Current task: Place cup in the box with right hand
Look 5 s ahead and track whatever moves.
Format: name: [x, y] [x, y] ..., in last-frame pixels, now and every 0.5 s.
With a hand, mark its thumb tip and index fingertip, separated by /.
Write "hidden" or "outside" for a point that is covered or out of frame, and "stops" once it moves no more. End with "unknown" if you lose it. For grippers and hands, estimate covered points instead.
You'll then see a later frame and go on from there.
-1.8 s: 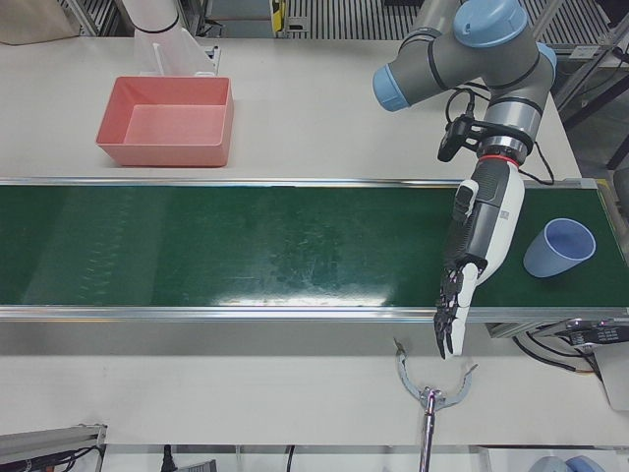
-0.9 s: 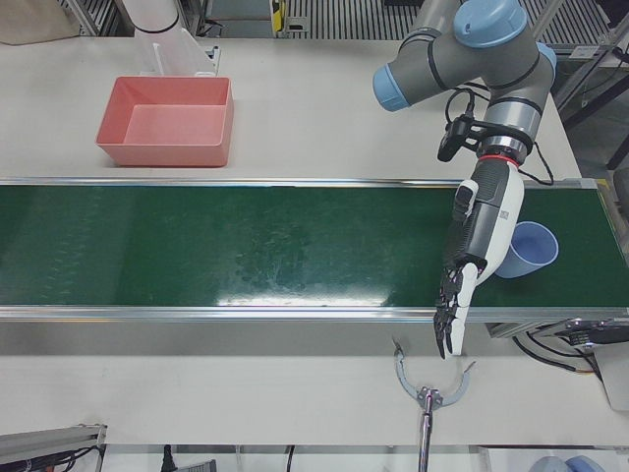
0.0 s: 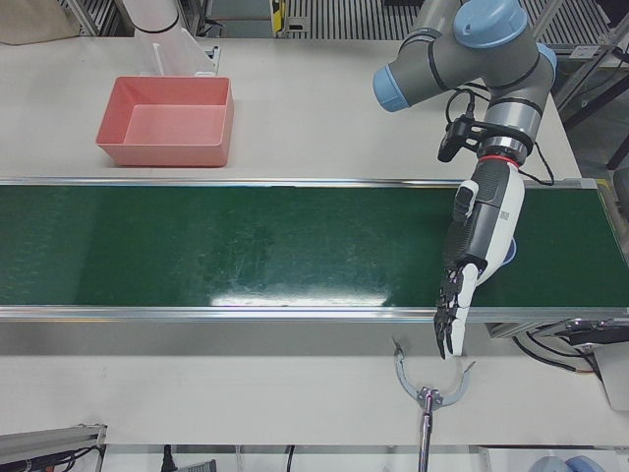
blue plastic cup: [485, 250] [463, 250] [443, 250] [422, 249] [400, 249] [379, 249] [358, 249] [336, 248] [314, 248] [294, 248] [272, 248]

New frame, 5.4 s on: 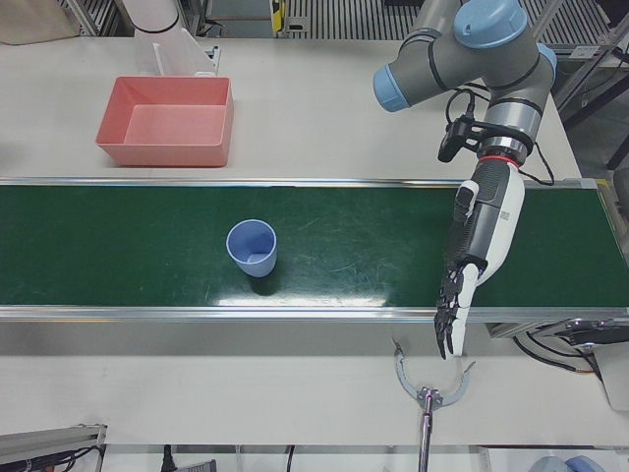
blue plastic cup: [253, 248] [231, 248] [210, 248] [189, 248] [167, 247] [145, 247] [124, 247] [103, 247] [82, 247] [59, 247] [37, 247]

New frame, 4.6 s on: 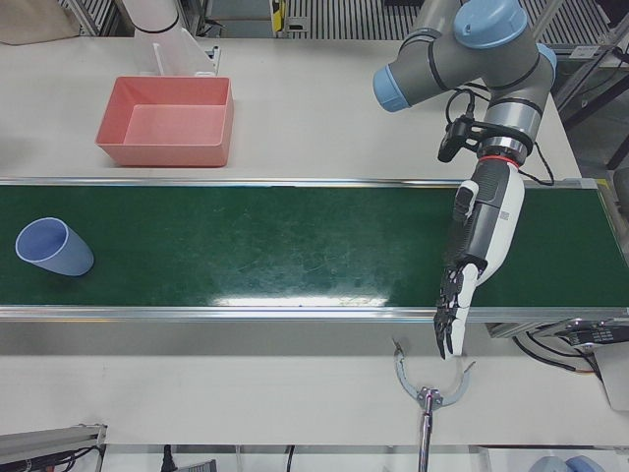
blue plastic cup: [54, 247] [33, 247] hidden hidden hidden hidden hidden hidden hidden hidden hidden

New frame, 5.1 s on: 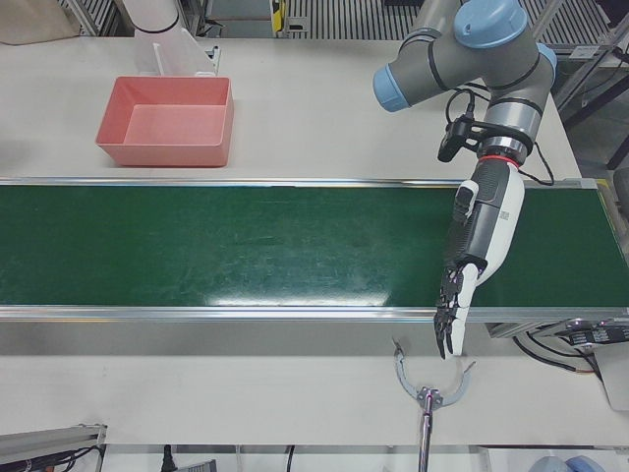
blue plastic cup: hidden hidden hidden hidden hidden [95, 68] [112, 76] [128, 83] [146, 104] [163, 130] [164, 129]
left robot hand: outside outside outside outside outside [103, 45]/[115, 82] [111, 49]/[130, 92] [119, 52]/[144, 102] [82, 40]/[113, 101] [27, 22]/[63, 94] outside

